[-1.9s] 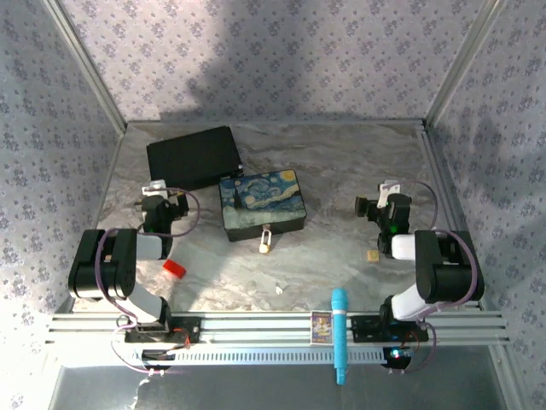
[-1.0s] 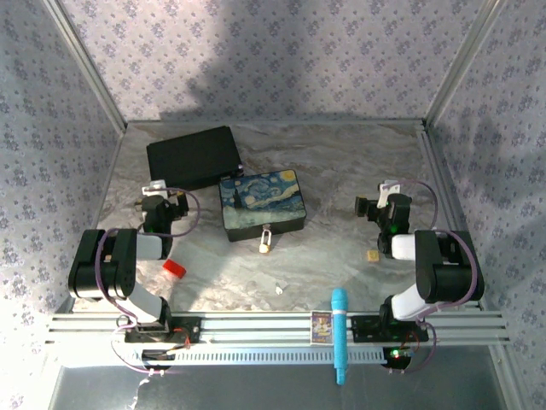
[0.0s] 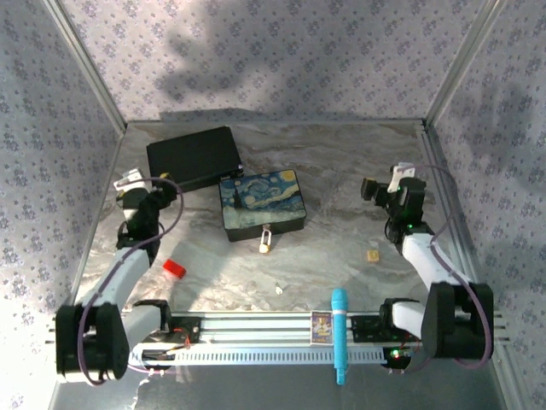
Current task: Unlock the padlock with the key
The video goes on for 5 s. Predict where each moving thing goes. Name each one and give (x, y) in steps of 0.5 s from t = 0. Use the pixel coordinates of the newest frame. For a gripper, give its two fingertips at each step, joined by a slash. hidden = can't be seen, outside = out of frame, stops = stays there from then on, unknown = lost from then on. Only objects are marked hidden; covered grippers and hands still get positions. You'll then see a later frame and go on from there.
small silver key: (279, 290) (279, 290) hidden hidden hidden hidden hidden hidden hidden hidden (251, 259)
robot's left gripper: (133, 190)/(163, 177) (189, 216)/(213, 204) (225, 256)/(246, 248) (228, 258)/(248, 250) (226, 261)/(246, 252) (230, 260)/(248, 251) (244, 262)/(255, 247) (257, 273)/(261, 247) (257, 262)/(256, 244) (252, 259)/(252, 253) (251, 257)/(251, 257)
robot's right gripper: (370, 180)/(400, 183) (319, 214)/(345, 214) (282, 274)/(300, 270) (275, 287)/(286, 284) (278, 289)/(283, 287) (279, 288)/(279, 288) (280, 282)/(281, 282) (265, 263)/(265, 263) (249, 258)/(250, 258) (251, 260)/(251, 260) (253, 259)/(256, 258)

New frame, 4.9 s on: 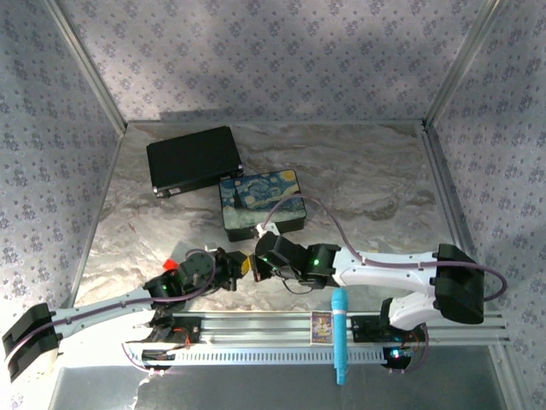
small silver key: (251, 266) (250, 234) (258, 228) (262, 230) (265, 232) (289, 242) (297, 246) (297, 248) (298, 251) (293, 252) (286, 253)
robot's left gripper: (251, 258)/(251, 258) (247, 233)/(247, 233) (257, 221)/(257, 221) (258, 218)/(258, 218) (252, 223)/(260, 218) (247, 234)/(267, 233) (254, 244)/(273, 245) (262, 243)/(275, 244) (263, 246)/(272, 247) (265, 246)/(271, 246) (266, 247)/(266, 247)
robot's right gripper: (253, 258)/(253, 258) (260, 241)/(281, 239) (256, 236)/(260, 233) (257, 231)/(257, 231) (264, 234)/(264, 234) (294, 245)/(294, 245) (299, 250)/(299, 250) (301, 254)/(301, 254) (300, 255)/(300, 256) (296, 258)/(297, 258) (287, 257)/(287, 258)

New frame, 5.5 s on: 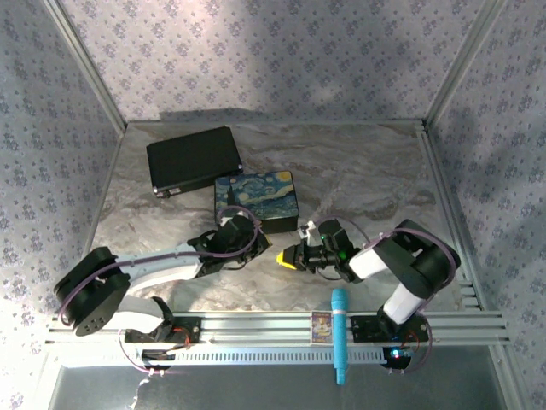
brass padlock: (262, 237) (261, 237) (261, 236) (260, 235) (259, 235) (259, 234) (259, 233) (259, 231) (260, 226) stops
small silver key: (277, 255) (274, 251) (271, 249) (270, 248) (270, 247) (270, 246) (270, 245) (271, 244) (271, 239) stops
robot's left gripper: (266, 243)/(266, 243) (266, 241)/(266, 241) (264, 242)/(264, 242) (263, 241)/(264, 241) (263, 239)/(263, 239) (263, 239)/(264, 239) (264, 238)/(264, 238) (264, 237)/(265, 237) (265, 232)/(265, 231) stops
robot's right gripper: (278, 259)/(278, 259) (274, 253)/(274, 253) (275, 254)/(275, 254) (272, 252)/(272, 252) (272, 250)/(272, 250) (273, 249)/(273, 249) (273, 247)/(273, 247) (273, 246)/(273, 246) (274, 240)/(274, 240) stops

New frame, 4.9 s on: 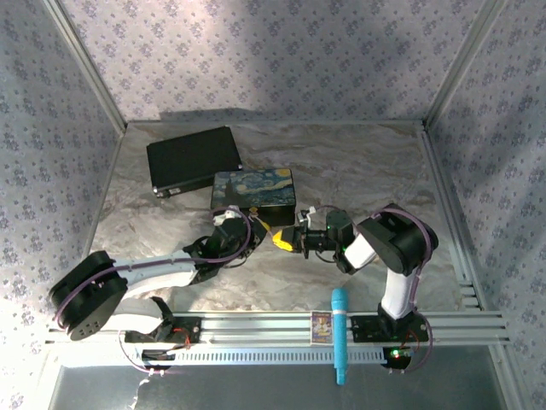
Starry Night tin box: (253, 199) (254, 199) (256, 199) (256, 200) (258, 202) (256, 206) (256, 210) stops
brass padlock: (261, 223) (262, 223) (264, 222) (265, 224) (266, 226) (265, 232) (264, 236) (264, 237) (263, 236) (262, 239) (260, 245)
small silver key: (272, 235) (273, 234) (276, 231) (276, 233) (276, 237) (275, 244) (274, 249) (274, 249) (273, 249) (272, 252) (270, 258)
robot's left gripper: (266, 229)/(266, 229) (267, 230)/(267, 230) (270, 230)/(270, 230) (271, 229)/(271, 229) (272, 234)/(272, 234) (269, 242)/(270, 242) (267, 244)/(267, 244) (267, 245)/(267, 245) (267, 244)/(268, 244) stops
robot's right gripper: (274, 238)/(274, 238) (276, 238)/(276, 238) (280, 233)/(280, 233) (276, 230)/(276, 230) (278, 236)/(282, 243) (284, 233)/(306, 232) (275, 257)/(287, 245) (272, 256)/(282, 244) (273, 250)/(275, 247) (276, 248)/(277, 247) (279, 248)/(284, 244)

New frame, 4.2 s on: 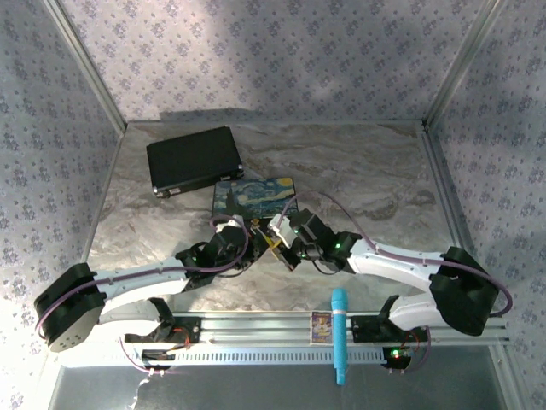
brass padlock: (263, 236) (261, 241) (260, 247) (258, 253) (255, 254) hidden hidden hidden (247, 248) hidden (246, 249)
small silver key: (273, 249) (271, 255) (270, 261) (268, 266) (264, 268) hidden hidden hidden hidden hidden (246, 261)
robot's left gripper: (268, 244)/(268, 243) (270, 242)/(270, 242) (270, 247)/(270, 246) (262, 260)/(262, 260) (258, 261)/(258, 260) (253, 256)/(256, 255) (252, 253)/(258, 253) (240, 254)/(243, 255) (242, 259)/(249, 261) (237, 253)/(268, 258) (212, 246)/(241, 240)
robot's right gripper: (275, 248)/(275, 248) (277, 247)/(279, 245) (283, 247)/(292, 241) (285, 220)/(310, 219) (284, 223)/(307, 222) (282, 220)/(305, 220) (281, 219)/(303, 219) (278, 218)/(300, 219) (277, 218)/(299, 219) (278, 217)/(305, 218) (284, 215)/(313, 212)

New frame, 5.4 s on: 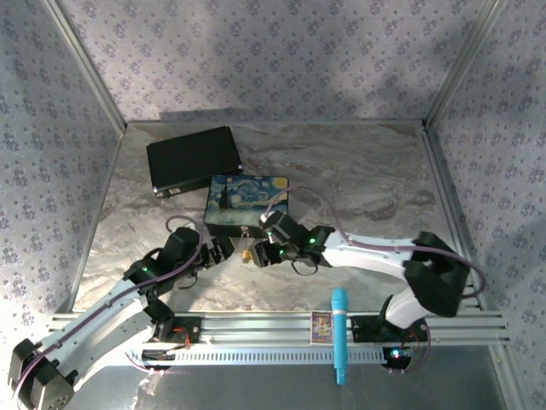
Starry Night tin box: (247, 207) (247, 207) (247, 207) (247, 207) (247, 207) (256, 205) (267, 204) (272, 203) (276, 203) stops
brass padlock: (246, 249) (246, 249) (246, 248) (246, 247) (249, 247) (258, 245) (268, 244) (276, 243) (283, 243) (288, 243) (289, 241)
small silver key: (246, 261) hidden hidden hidden (252, 263) (260, 259) (269, 258) (275, 258) (281, 258) (285, 257) (286, 254)
robot's left gripper: (206, 258)/(230, 245) (210, 264)/(231, 249) (210, 263)/(231, 249) (210, 263)/(231, 249) (206, 262)/(229, 249) (221, 218)/(247, 226) (242, 216)/(254, 234) (249, 219)/(255, 228) (259, 227)/(262, 233) stops
robot's right gripper: (256, 254)/(273, 247) (242, 258)/(257, 251) (242, 255)/(255, 249) (243, 253)/(252, 249) (251, 249)/(254, 249) (259, 247)/(261, 247) (269, 246)/(270, 246) (275, 244)/(276, 244) (284, 246)/(286, 247) (287, 246)/(288, 246) (288, 243)/(289, 244)

